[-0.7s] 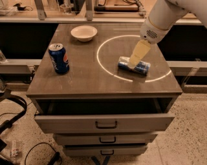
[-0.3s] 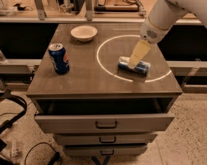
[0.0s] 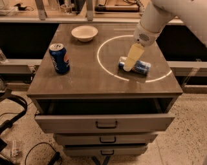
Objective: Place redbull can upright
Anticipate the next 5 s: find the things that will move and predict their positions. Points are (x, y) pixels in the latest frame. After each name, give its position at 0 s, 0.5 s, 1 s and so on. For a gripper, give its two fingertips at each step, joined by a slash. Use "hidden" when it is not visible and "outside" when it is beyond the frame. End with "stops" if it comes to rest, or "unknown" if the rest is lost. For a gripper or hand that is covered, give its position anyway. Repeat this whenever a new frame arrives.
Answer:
blue and silver Red Bull can: (134, 66) (134, 66) (134, 66) (134, 66) (133, 67) (133, 67) (138, 63) (145, 56) (147, 53) (146, 52) (141, 48)
robot gripper: (126, 70)/(131, 60) (123, 73)/(128, 62) (123, 74)/(128, 62) (124, 73)/(128, 63) (125, 72)/(128, 65) (125, 72)/(128, 65) (129, 67)/(132, 60) (135, 59)/(139, 52) (137, 54)/(141, 47) (137, 52)/(140, 44) (134, 48)/(138, 41)

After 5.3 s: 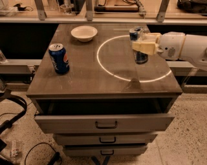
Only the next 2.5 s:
blue and silver Red Bull can: (138, 45) (135, 50) (131, 55) (131, 56) stops
robot gripper: (133, 46)/(137, 38) (129, 51)/(134, 43) (126, 56)/(131, 48) (126, 57)/(132, 50) (125, 57)/(132, 49) (122, 59)/(130, 48)

